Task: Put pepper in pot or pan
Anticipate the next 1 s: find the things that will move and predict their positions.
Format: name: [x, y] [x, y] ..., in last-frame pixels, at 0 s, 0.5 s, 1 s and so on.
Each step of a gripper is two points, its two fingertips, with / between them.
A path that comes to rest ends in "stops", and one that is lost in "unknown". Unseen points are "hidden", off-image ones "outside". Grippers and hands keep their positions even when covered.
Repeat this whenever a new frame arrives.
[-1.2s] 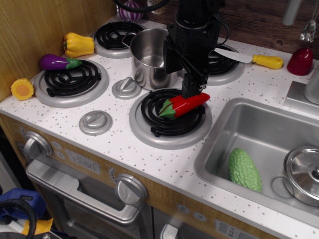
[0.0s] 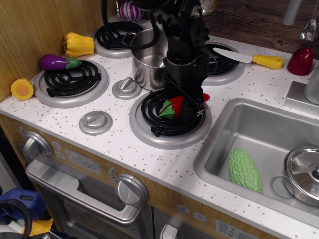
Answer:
red chili pepper: [183, 105] [178, 83] [162, 43]
black robot gripper: [172, 99]/[189, 120] [173, 82]/[182, 97] [157, 42]/[165, 57]

